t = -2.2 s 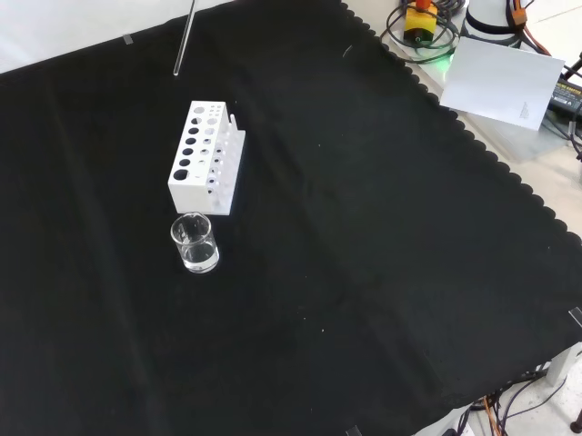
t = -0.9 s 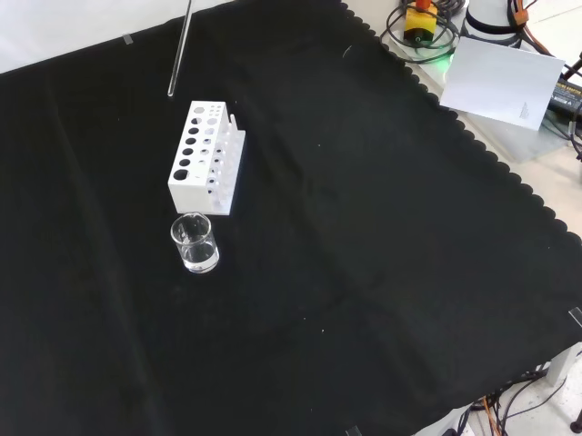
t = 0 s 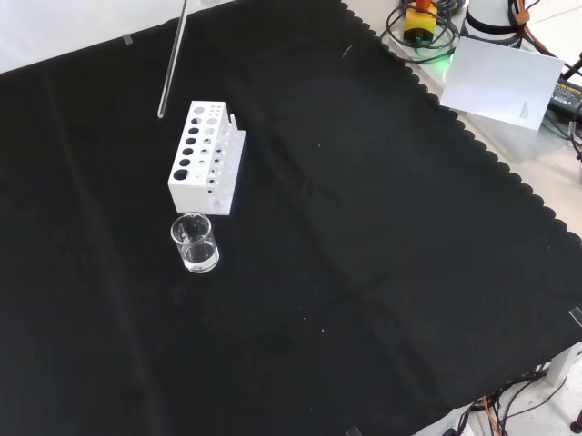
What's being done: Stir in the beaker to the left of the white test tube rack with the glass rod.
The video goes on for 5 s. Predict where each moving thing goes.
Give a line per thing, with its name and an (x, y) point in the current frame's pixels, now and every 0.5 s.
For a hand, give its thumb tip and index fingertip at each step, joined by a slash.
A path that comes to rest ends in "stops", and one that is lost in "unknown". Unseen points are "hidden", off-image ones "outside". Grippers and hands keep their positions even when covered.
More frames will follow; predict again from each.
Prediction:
glass rod: (177, 42) (184, 69) (187, 96) (190, 114) (187, 120) (183, 127) (183, 142) (186, 156) (189, 166) (192, 177) (195, 187)
five-fingered robot hand: outside (202, 20)/(193, 12) (206, 48)/(197, 39) (209, 68)/(200, 59) (205, 75)/(196, 67) (198, 85)/(189, 78) (199, 102)/(189, 98) (201, 117)/(191, 114) (202, 129)/(192, 126) (204, 141)/(194, 139) (205, 152)/(195, 151)

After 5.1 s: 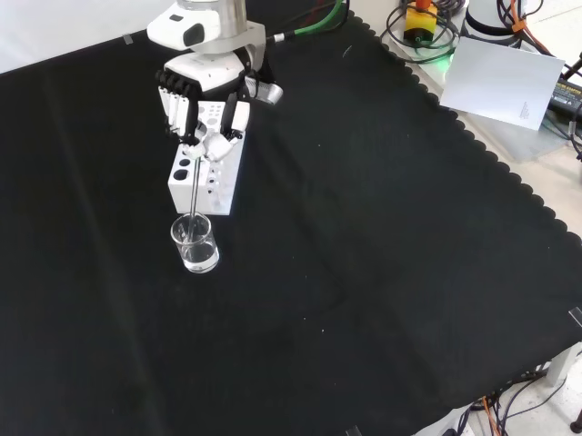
glass rod: (195, 189) (194, 195) (197, 200) (201, 201) (192, 195) (195, 189) (199, 193) (193, 200) (190, 204) (196, 206) (201, 208)
five-fingered robot hand: (206, 154)/(195, 154) (202, 161)/(192, 160) (206, 168)/(196, 167) (211, 168)/(201, 167) (202, 162)/(192, 161) (205, 155)/(195, 154) (210, 158)/(200, 157) (202, 168)/(192, 168) (199, 173)/(189, 173) (205, 174)/(195, 174) (212, 176)/(202, 176)

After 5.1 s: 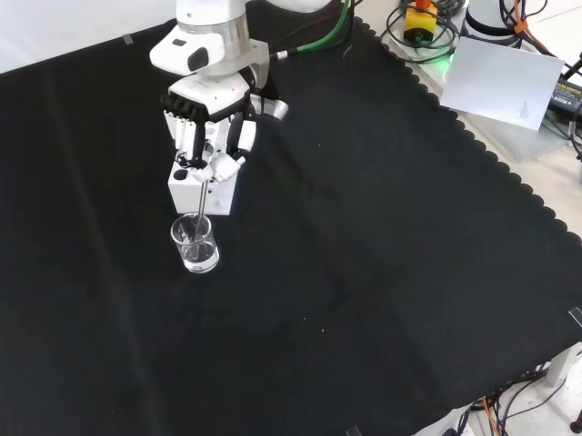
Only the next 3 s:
glass rod: (202, 208) (193, 194) (192, 186) (198, 196) (200, 198) (194, 190) (191, 185)
five-fingered robot hand: (213, 176)/(203, 176) (203, 160)/(193, 159) (201, 150)/(191, 150) (208, 162)/(198, 162) (210, 165)/(200, 165) (203, 154)/(193, 154) (199, 148)/(189, 147)

